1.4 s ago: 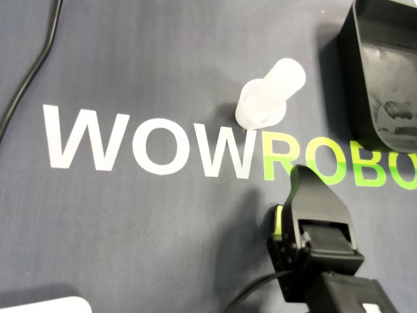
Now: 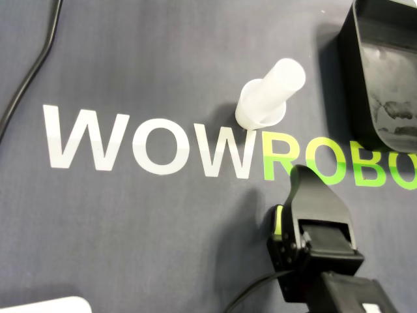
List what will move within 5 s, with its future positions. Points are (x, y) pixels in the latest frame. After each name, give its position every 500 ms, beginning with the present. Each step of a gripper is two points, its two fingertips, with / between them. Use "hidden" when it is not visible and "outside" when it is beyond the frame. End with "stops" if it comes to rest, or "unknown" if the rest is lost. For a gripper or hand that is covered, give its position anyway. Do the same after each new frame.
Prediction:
black robot gripper: (299, 167)/(295, 172) (299, 167)/(294, 172) (299, 167)/(294, 172) (298, 167)/(294, 172) (309, 154)/(303, 159) (348, 94)/(340, 100) (349, 30)/(354, 33) (317, 7)/(342, 8) (288, 24)/(327, 29) (258, 42)/(311, 50) (255, 52)/(303, 59)

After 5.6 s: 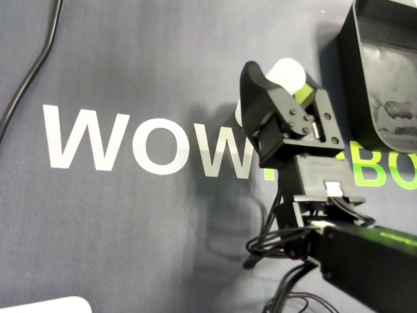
translucent white plastic tube: (275, 90) (276, 94) (304, 71) (350, 31) (378, 7) hidden hidden hidden hidden hidden (323, 53)
black robot gripper: (251, 63)/(293, 70) (256, 67)/(288, 79) outside outside outside outside outside outside outside outside (299, 18)/(334, 37)

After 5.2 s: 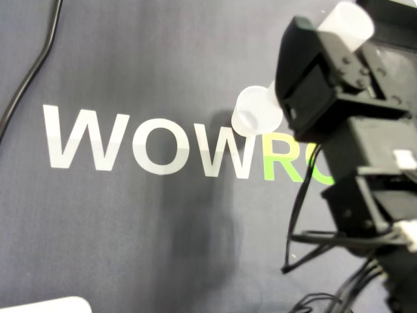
translucent white plastic tube: (323, 53) (294, 67) (275, 86) (271, 92) (271, 95) stops
black robot gripper: (299, 18)/(334, 37) (271, 39)/(304, 51) (255, 50)/(292, 58) (295, 31)/(328, 36) (348, 5)/(375, 6) (354, 50)/(358, 55) (331, 110)/(324, 116) (294, 168)/(290, 173) stops

